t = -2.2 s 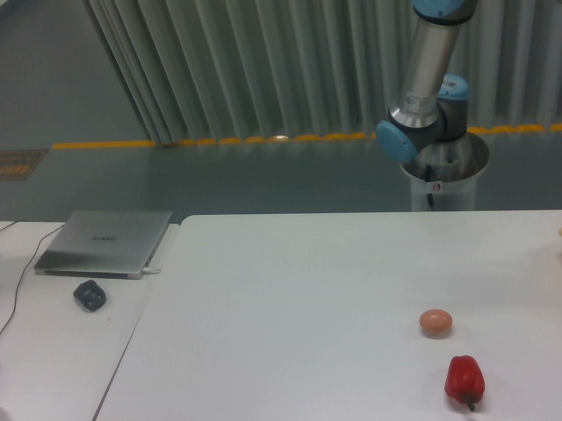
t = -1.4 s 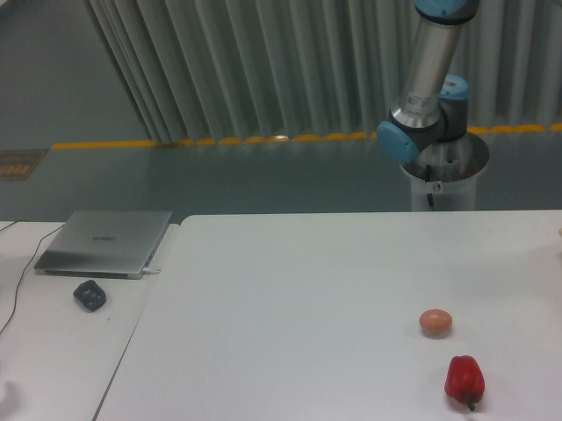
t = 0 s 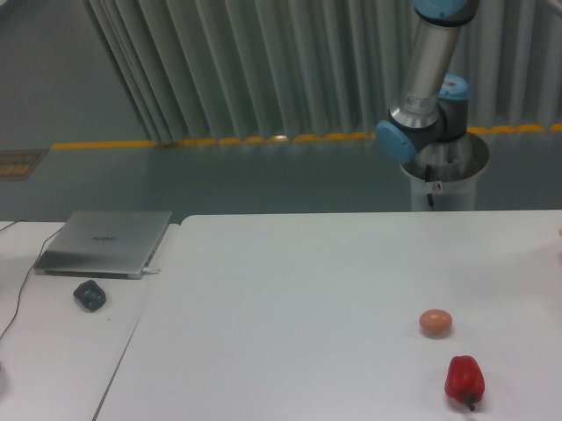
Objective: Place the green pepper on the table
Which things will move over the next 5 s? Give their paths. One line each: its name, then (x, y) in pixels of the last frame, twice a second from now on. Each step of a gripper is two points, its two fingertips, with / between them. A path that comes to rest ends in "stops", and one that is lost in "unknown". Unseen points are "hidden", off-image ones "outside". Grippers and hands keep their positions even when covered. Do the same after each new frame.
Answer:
green bell pepper: hidden hidden hidden hidden (543, 285) (532, 292) (511, 306) (493, 317) (488, 316) (484, 315) (480, 314)
gripper: outside outside outside outside outside/(557, 255) (548, 303)/(520, 287) (520, 317)/(497, 300) (513, 322)/(486, 301) (521, 324)/(480, 292) (527, 325)/(484, 293) (537, 316)/(504, 281)

